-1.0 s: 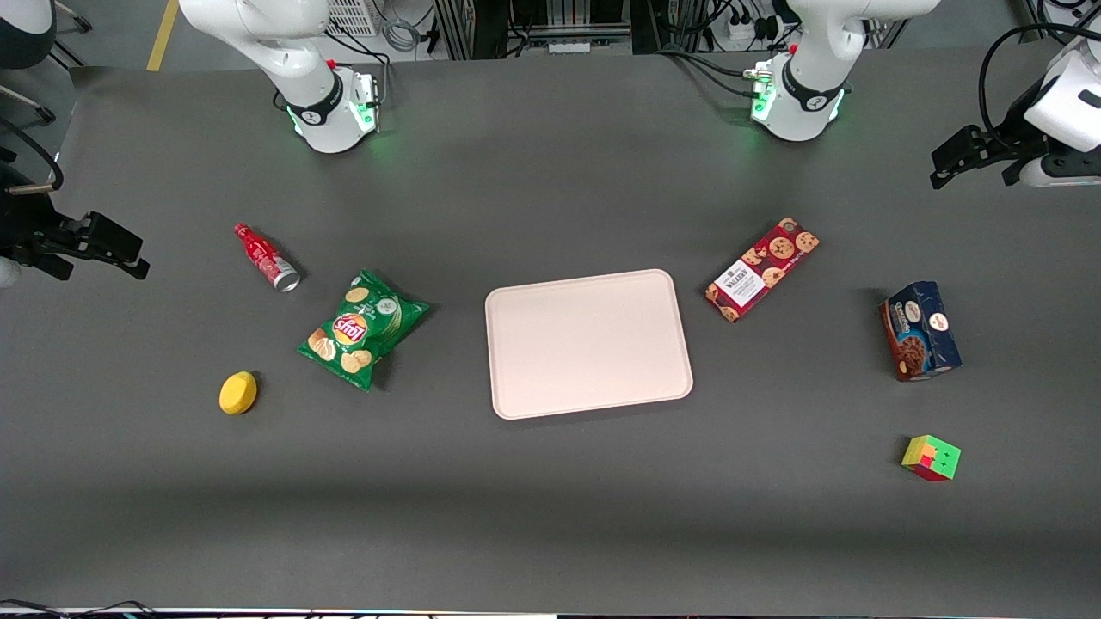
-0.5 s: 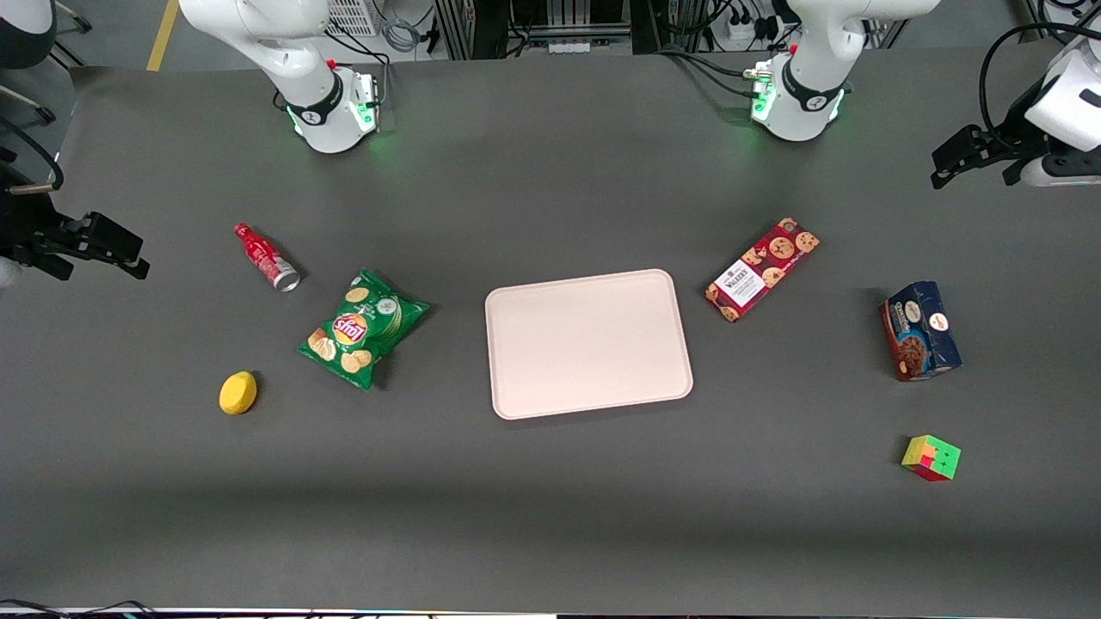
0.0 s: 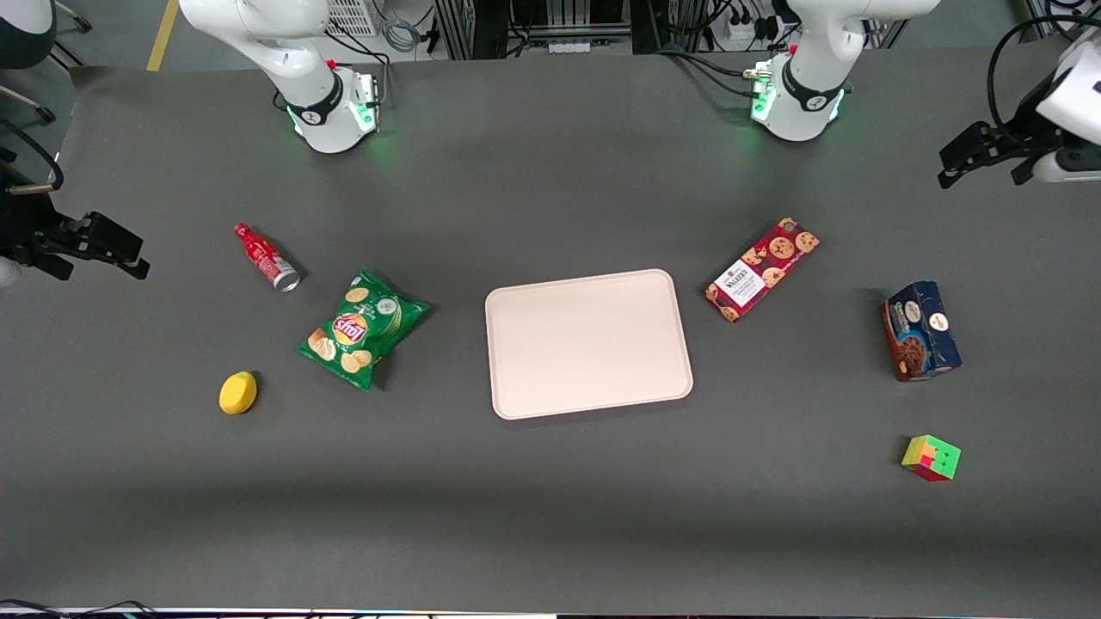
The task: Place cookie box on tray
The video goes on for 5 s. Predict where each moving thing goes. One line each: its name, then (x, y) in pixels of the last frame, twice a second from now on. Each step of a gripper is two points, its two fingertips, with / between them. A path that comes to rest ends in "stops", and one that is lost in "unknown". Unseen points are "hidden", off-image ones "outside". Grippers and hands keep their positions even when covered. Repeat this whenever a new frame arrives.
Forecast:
blue cookie box: (920, 330) (920, 330) (920, 330) (920, 330) (920, 330) (919, 330) (957, 308) (785, 253) (680, 319) (669, 326) (669, 327)
right gripper: (943, 186)/(939, 174) (1032, 210)/(1027, 198) (993, 322)/(991, 308) (933, 342)/(930, 328) (910, 332)/(907, 320) (918, 327)/(915, 315) (957, 302)/(954, 288) (779, 241)/(775, 227) (668, 315)/(676, 306) (656, 320)/(669, 313) (668, 320)/(686, 312)

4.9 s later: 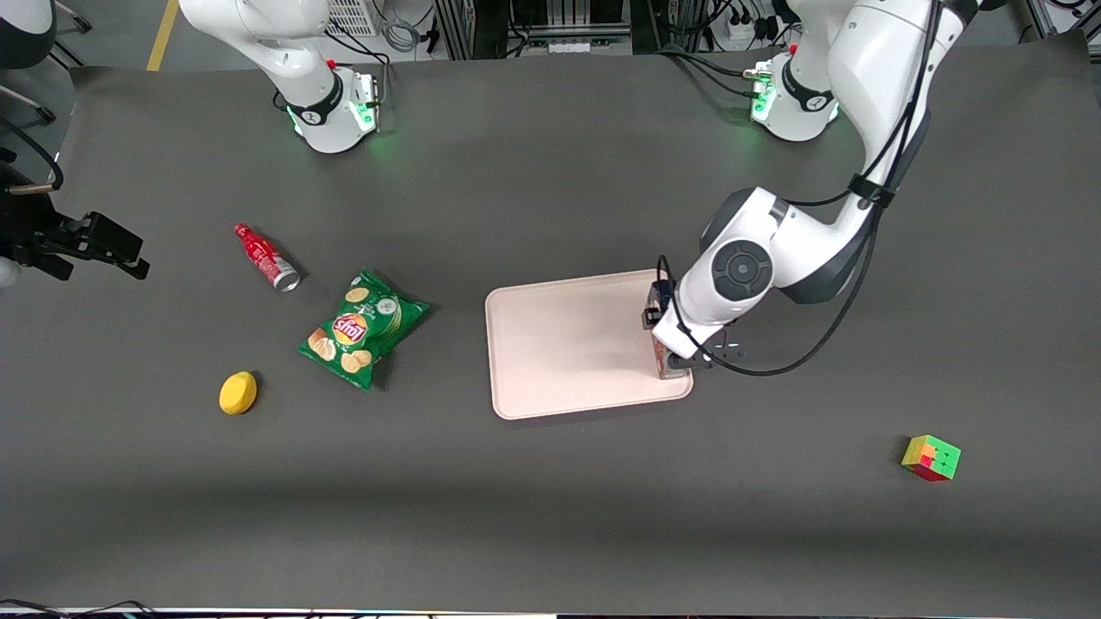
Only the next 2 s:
right gripper: (652, 323)/(674, 316) (756, 304)/(753, 289) (994, 146)/(990, 132) (945, 173)/(942, 159) (953, 170)/(949, 157)

